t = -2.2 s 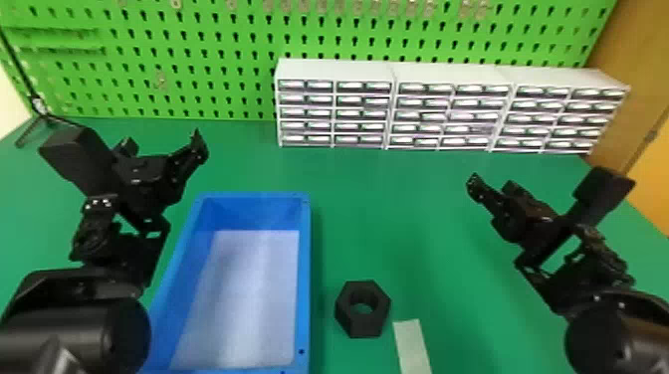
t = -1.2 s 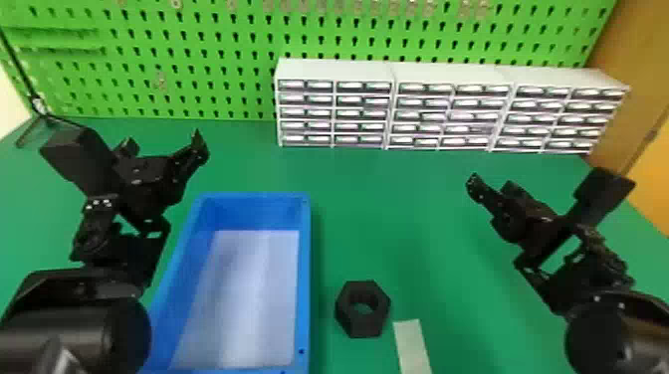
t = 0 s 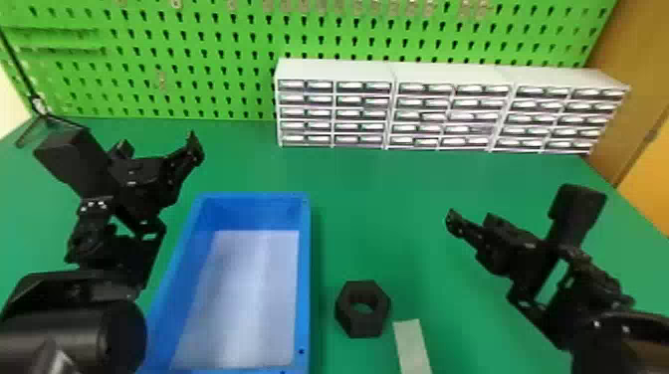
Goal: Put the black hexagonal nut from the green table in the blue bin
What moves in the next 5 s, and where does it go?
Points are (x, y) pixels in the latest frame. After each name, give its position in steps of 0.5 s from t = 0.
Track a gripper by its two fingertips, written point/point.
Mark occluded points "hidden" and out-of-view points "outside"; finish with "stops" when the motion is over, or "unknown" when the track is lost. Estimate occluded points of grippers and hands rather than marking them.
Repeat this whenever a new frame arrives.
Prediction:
robot's left gripper: (126, 141)/(189, 132) (120, 142)/(184, 133) (110, 143)/(175, 134) (107, 143)/(172, 133) (107, 143)/(172, 133) (107, 142)/(173, 132) (106, 141)/(171, 131) stops
robot's right gripper: (449, 212)/(482, 216) (450, 238)/(485, 240) (446, 260)/(483, 260) (436, 274)/(473, 270) (438, 266)/(476, 260) (423, 259)/(459, 251) (416, 259)/(451, 251) (411, 258)/(446, 248) stops

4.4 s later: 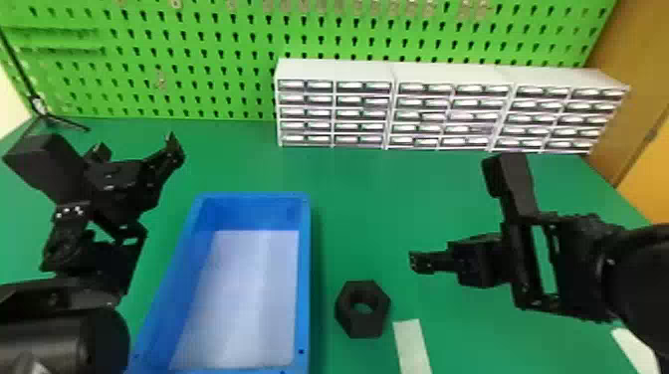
robot's right gripper: (410, 259)/(444, 249) (410, 258)/(444, 249) (409, 259)/(443, 250) (403, 259)/(437, 249) (397, 262)/(430, 253) (389, 277)/(421, 267) (377, 285)/(409, 273) (372, 293)/(403, 280) (371, 299)/(402, 286) (372, 305)/(403, 291) (372, 306)/(402, 292)

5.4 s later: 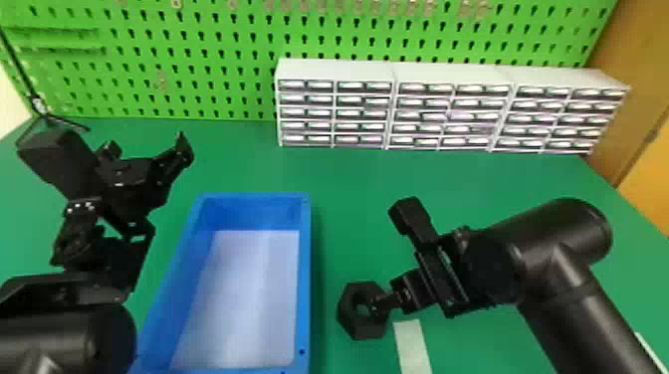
robot's right gripper: (370, 309)/(400, 295) (369, 307)/(399, 292) (368, 303)/(398, 288) (369, 301)/(399, 286) (369, 299)/(399, 284) (367, 294)/(396, 279) (366, 291)/(395, 276) (365, 293)/(392, 276) (366, 299)/(393, 281) (368, 301)/(392, 285) (373, 296)/(384, 289)

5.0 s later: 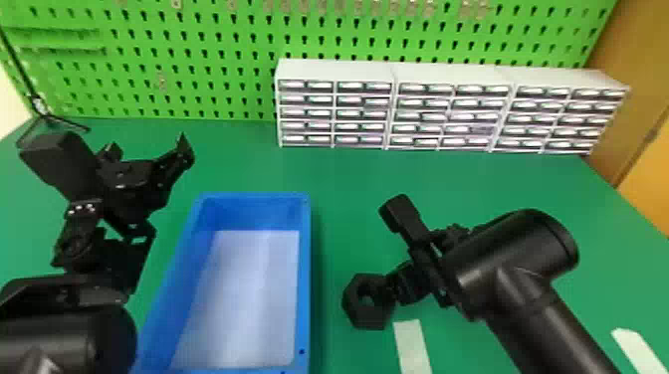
black hexagonal nut: (369, 301) (369, 299) (389, 280) (420, 240) (426, 195) (371, 191) (317, 186) (276, 197) (257, 207) (262, 247) (265, 250)
robot's right gripper: (373, 296)/(384, 289) (374, 294)/(383, 288) (392, 273)/(400, 268) (430, 231)/(438, 228) (440, 179)/(449, 177) (403, 146)/(413, 144) (324, 159)/(334, 155) (281, 188)/(290, 182) (262, 197)/(271, 191) (254, 200)/(275, 187) (257, 202)/(286, 183)

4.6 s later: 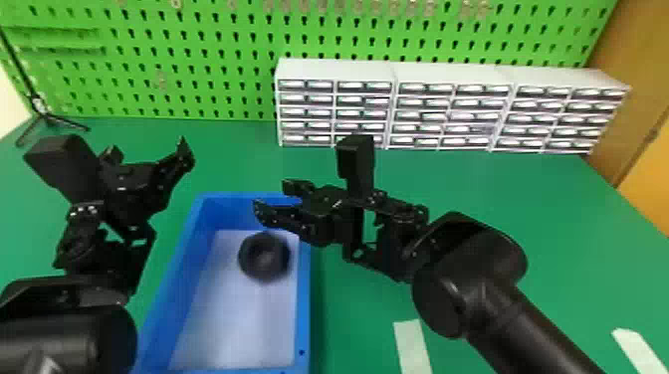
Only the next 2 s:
black hexagonal nut: (264, 257) (265, 248) (265, 238) (266, 231) (266, 231)
robot's right gripper: (253, 202)/(280, 186) (258, 201)/(286, 183) (287, 190)/(315, 176) (345, 178)/(373, 171) (412, 178)/(442, 176)

